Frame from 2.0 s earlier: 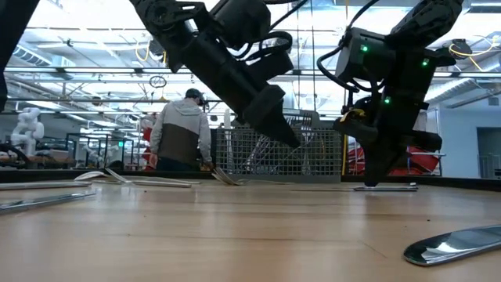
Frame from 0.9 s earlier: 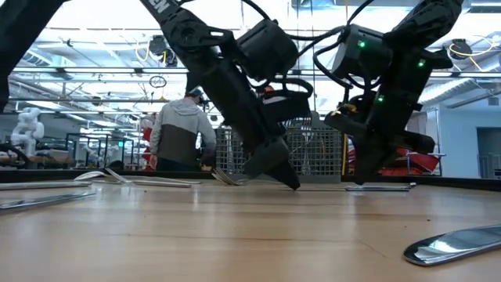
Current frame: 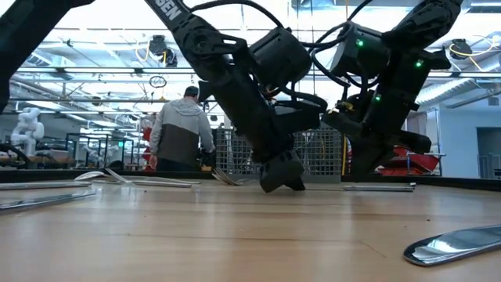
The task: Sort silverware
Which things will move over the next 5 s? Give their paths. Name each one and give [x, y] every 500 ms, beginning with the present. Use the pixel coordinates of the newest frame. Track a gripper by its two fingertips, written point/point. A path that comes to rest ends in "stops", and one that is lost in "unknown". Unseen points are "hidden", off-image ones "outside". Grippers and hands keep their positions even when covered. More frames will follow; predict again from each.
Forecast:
silver table knife: [350, 189] [348, 186] [333, 187] [333, 187] [333, 187] [333, 187] [333, 187] [333, 187] [330, 186] stops
robot's left gripper: [295, 186]/[297, 192] [281, 189]/[281, 189] [278, 177]/[278, 177] [275, 157]/[275, 157] [283, 141]/[283, 141] [287, 135]/[288, 134] [284, 136]/[285, 134] [282, 136]/[284, 134] [270, 150]/[272, 148] [266, 160]/[275, 150] [258, 179]/[272, 170]
robot's right gripper: [353, 180]/[353, 180] [353, 163]/[353, 163] [374, 151]/[374, 151] [379, 156]/[379, 156] [386, 173]/[386, 173] [400, 193]/[400, 193] [395, 179]/[395, 179] [388, 180]/[388, 180] [388, 191]/[388, 191] stops

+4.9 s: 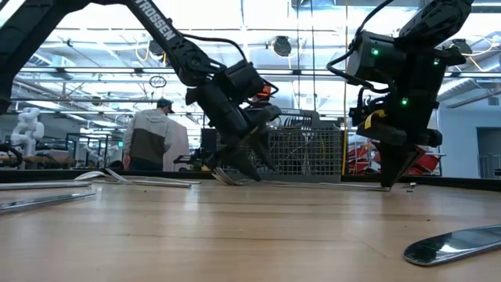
robot's left gripper: [260, 178]/[274, 168] [262, 186]/[276, 176] [266, 185]/[280, 173] [268, 188]/[274, 183] [277, 182]/[277, 181] [265, 183]/[268, 180] [269, 178]/[277, 171] [271, 184]/[281, 175] [273, 188]/[283, 180] [279, 184]/[280, 183] [281, 179]/[281, 179]

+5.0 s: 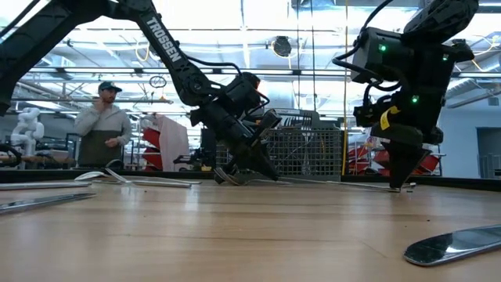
silver table knife: [338, 183] [347, 182] [354, 172] [355, 171] [357, 170] [358, 170] [356, 170] [357, 170] [355, 172] [349, 168] [322, 129]
robot's left gripper: [281, 179]/[281, 179] [282, 175]/[282, 175] [293, 153]/[293, 153] [294, 149]/[294, 149] [296, 148]/[296, 148] [296, 148]/[296, 148] [297, 147]/[297, 147] [300, 143]/[301, 142] [299, 111]/[300, 110] [294, 87]/[295, 85] [261, 8]/[261, 6]
robot's right gripper: [391, 191]/[391, 191] [360, 159]/[364, 159] [337, 141]/[341, 142] [329, 138]/[332, 140] [324, 154]/[327, 155] [326, 166]/[328, 166] [328, 166]/[328, 166] [327, 165]/[328, 165] [323, 164]/[323, 164] [318, 160]/[319, 160] [300, 131]/[302, 132]

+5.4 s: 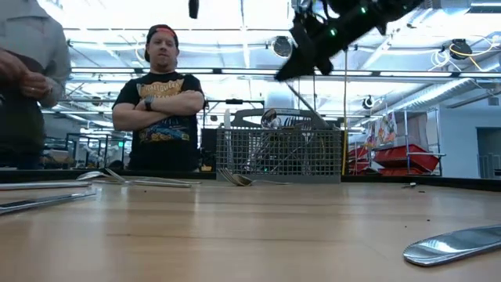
silver table knife: [301, 99] [270, 42] [248, 35] [245, 64] [237, 73] [235, 86] [237, 100] [235, 112] [234, 120] [234, 123] [232, 130]
robot's right gripper: [276, 76]/[277, 77] [263, 8]/[264, 9] [248, 15]/[249, 16] [246, 46]/[248, 47] [231, 55]/[233, 56] [240, 75]/[242, 76] [239, 83]/[242, 84] [237, 101]/[239, 103] [234, 113]/[237, 114] [235, 121]/[238, 122] [234, 121]/[240, 123]

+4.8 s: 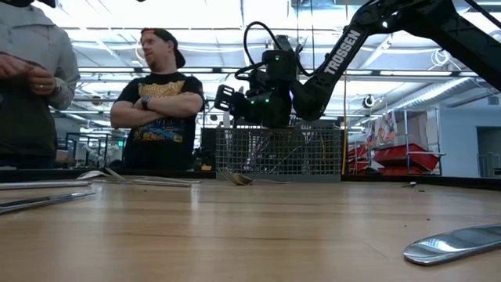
silver table knife: [234, 124] [228, 139] stops
silver table knife: [470, 242] [470, 242] [470, 242] [470, 242] [470, 242] [470, 242] [470, 242] [471, 242] [452, 222] [410, 209] [393, 204]
robot's right gripper: [234, 121]/[240, 123] [235, 110]/[241, 112] [261, 27]/[269, 29] [349, 6]/[349, 13] [427, 36]/[413, 51] [477, 91]/[477, 91] [483, 154]/[483, 154] outside [451, 198]/[451, 198] [371, 199]/[370, 199] [318, 161]/[318, 161]

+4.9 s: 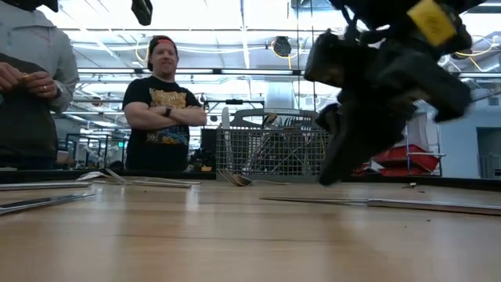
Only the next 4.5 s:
silver table knife: [393, 204] [393, 204] [393, 204] [392, 203] [391, 203] [387, 199] [384, 193] [383, 195] [379, 205] [376, 204]
robot's left gripper: outside outside outside outside outside [210, 33]/[210, 30] [215, 97]/[217, 83] [215, 142]/[225, 120] [214, 171]/[228, 146] [204, 175]/[221, 147]
robot's right gripper: [322, 174]/[322, 174] [410, 106]/[410, 106] [483, 142]/[483, 142] outside outside outside outside outside outside outside

